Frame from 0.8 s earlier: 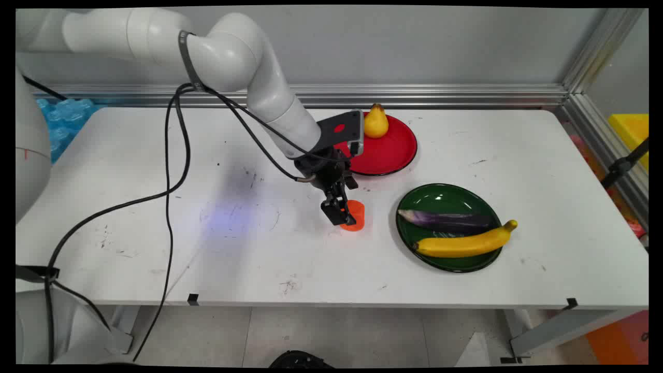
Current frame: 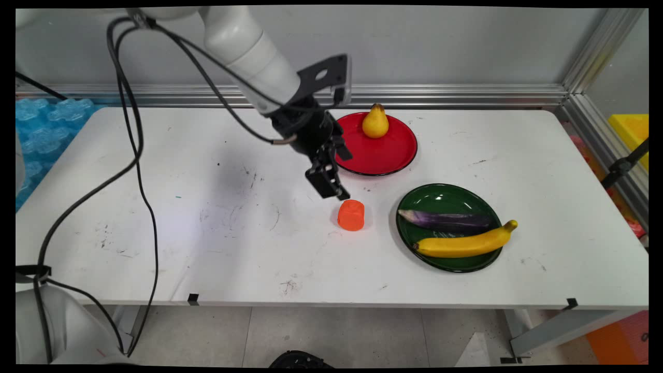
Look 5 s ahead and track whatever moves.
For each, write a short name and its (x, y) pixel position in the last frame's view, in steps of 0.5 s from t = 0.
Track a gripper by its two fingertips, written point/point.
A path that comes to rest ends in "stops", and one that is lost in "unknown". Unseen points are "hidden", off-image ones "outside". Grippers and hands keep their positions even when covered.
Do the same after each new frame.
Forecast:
purple eggplant: (448, 222) (448, 222) (448, 222) (448, 222) (448, 222) (447, 220) (447, 208) (440, 196) (402, 199) (361, 215) (355, 231)
robot gripper: (347, 198)/(349, 159) (386, 195)/(386, 157) (425, 193)/(422, 155) (435, 208)/(432, 172) (442, 225)/(439, 193) (446, 225)/(445, 211) (446, 214)/(445, 200) (441, 204)/(440, 189) (403, 206)/(402, 191) (363, 223)/(363, 207) (359, 242)/(360, 219)

